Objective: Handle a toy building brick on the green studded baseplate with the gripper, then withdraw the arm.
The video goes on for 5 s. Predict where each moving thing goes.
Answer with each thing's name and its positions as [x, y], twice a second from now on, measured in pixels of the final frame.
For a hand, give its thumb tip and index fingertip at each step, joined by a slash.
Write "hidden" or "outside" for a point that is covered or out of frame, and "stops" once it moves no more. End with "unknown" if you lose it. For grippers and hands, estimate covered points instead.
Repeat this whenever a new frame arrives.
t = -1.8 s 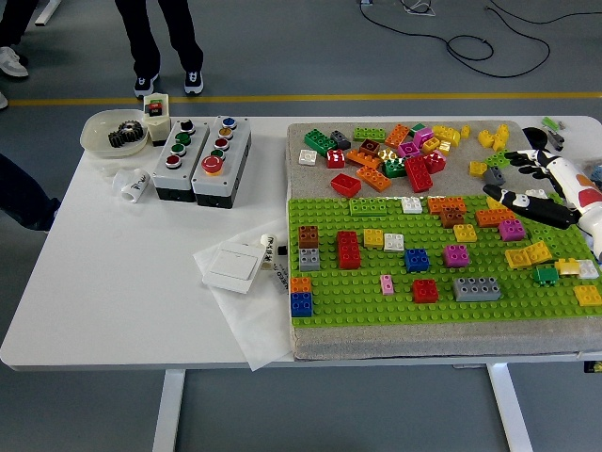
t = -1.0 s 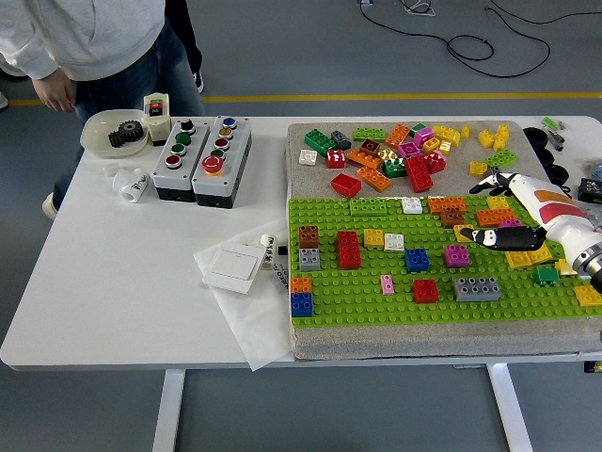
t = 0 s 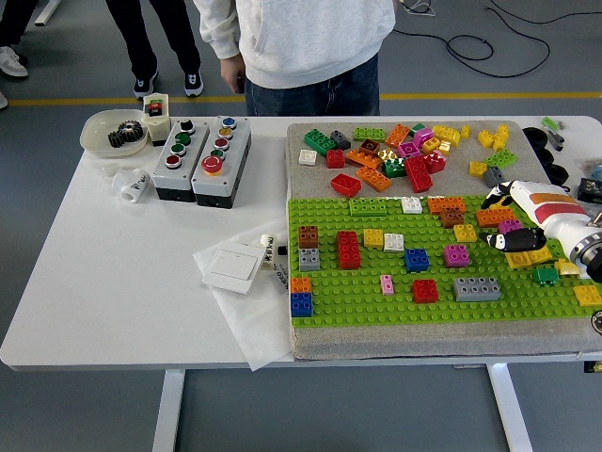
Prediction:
magenta square toy brick: [456, 256] [456, 256] [456, 256] [456, 256] [456, 256] [456, 256] [455, 255] [453, 247] [449, 236] [447, 231] [446, 226]
white and black robot hand: [479, 235]/[482, 207] [461, 252]/[458, 226] [451, 265]/[447, 238] [448, 267]/[442, 242] [450, 267]/[444, 243] [450, 268]/[446, 243] [449, 267]/[445, 244] [446, 259]/[444, 236] [443, 248]/[441, 225] [441, 242]/[439, 219] [439, 237]/[439, 215]
human hand on the left: [245, 83]/[241, 93] [314, 15]/[314, 30] outside outside outside outside outside outside outside outside outside

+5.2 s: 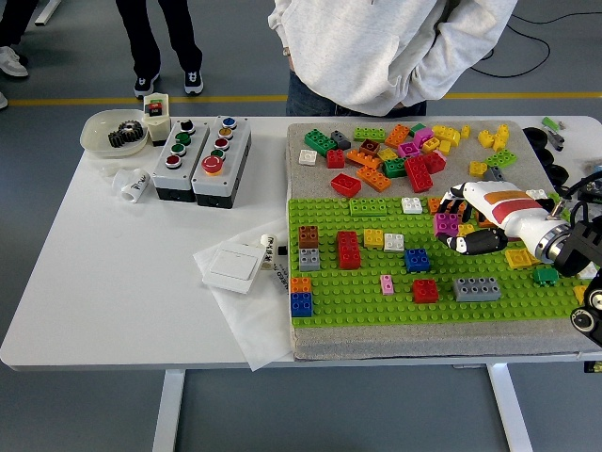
magenta square toy brick: [446, 224] [452, 228] [465, 242] [483, 261] [486, 277] [483, 281] [490, 282] stops
white and black robot hand: [437, 235]/[439, 213] [443, 238]/[444, 215] [458, 253]/[458, 230] [477, 272]/[475, 249] [479, 287]/[477, 265] [476, 292]/[475, 269] [483, 291]/[483, 269] [482, 293]/[483, 270] [482, 294]/[483, 270] [483, 291]/[486, 268] [483, 296]/[478, 250]

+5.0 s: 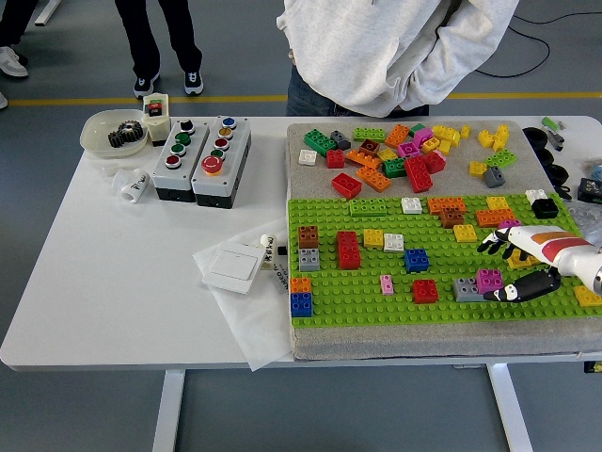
white and black robot hand: [483, 296]/[478, 250] [470, 284]/[468, 227] [471, 300]/[475, 266] [470, 311]/[475, 282] [470, 313]/[477, 286] [469, 311]/[476, 284] [470, 307]/[480, 282] [466, 310]/[474, 285] [463, 311]/[472, 287] [463, 314]/[472, 289] [463, 308]/[473, 284]
human hand on the right: outside outside outside outside outside outside outside outside outside [451, 109]/[452, 125] [433, 174]/[454, 199]

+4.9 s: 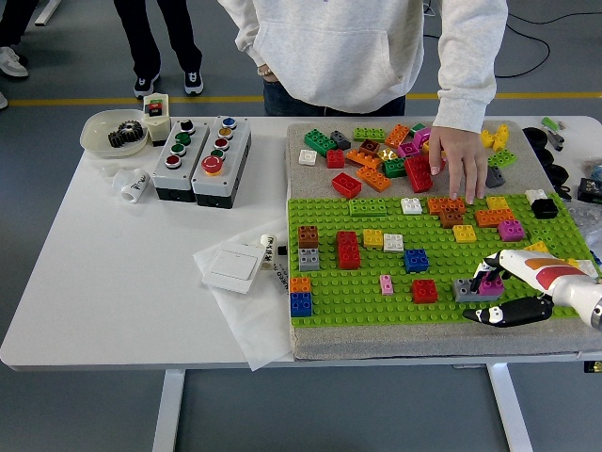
white and black robot hand: [463, 314]/[472, 290] [464, 285]/[474, 258] [478, 206]/[493, 171] [564, 184]/[561, 141] [580, 191]/[580, 162] [504, 212]/[515, 175] [449, 244]/[445, 210] [426, 267]/[409, 238] [410, 276]/[401, 239] [411, 269]/[408, 233] [414, 267]/[413, 242]
human hand on the right: [435, 172]/[453, 198] [428, 179]/[454, 205] [424, 182]/[454, 206] [407, 210]/[427, 239] [407, 230]/[423, 260] [418, 203]/[439, 231] [422, 187]/[447, 214] stops

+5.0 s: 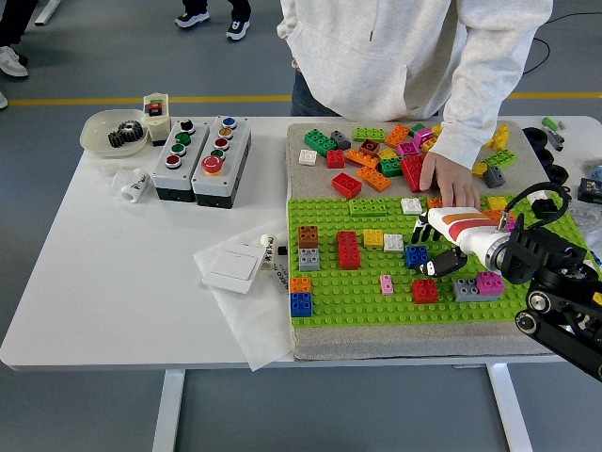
blue square toy brick: [417, 257] [417, 256] [416, 248] [425, 260] [426, 278] [427, 283] stops
white and black robot hand: [414, 267]/[413, 242] [415, 267]/[414, 245] [413, 259]/[414, 237] [422, 271]/[421, 248] [424, 288]/[422, 265] [424, 294]/[424, 271] stops

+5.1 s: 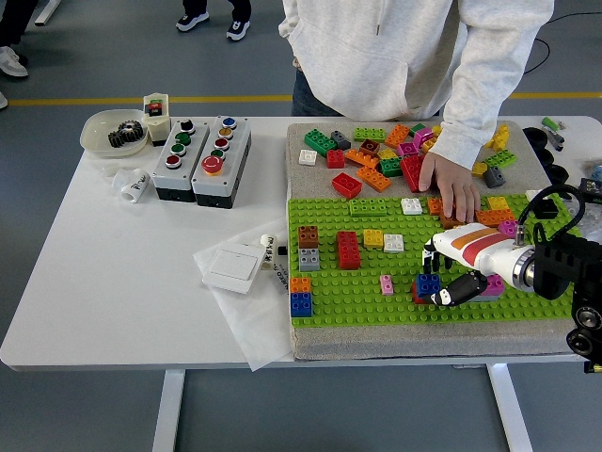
white and black robot hand: [424, 297]/[426, 273] [423, 296]/[427, 272] [426, 296]/[430, 273] [428, 297]/[432, 272] [429, 296]/[433, 271] [429, 296]/[433, 271] [428, 296]/[432, 271] [426, 296]/[430, 269] [421, 281]/[425, 249] [420, 296]/[424, 257] [422, 318]/[427, 283]

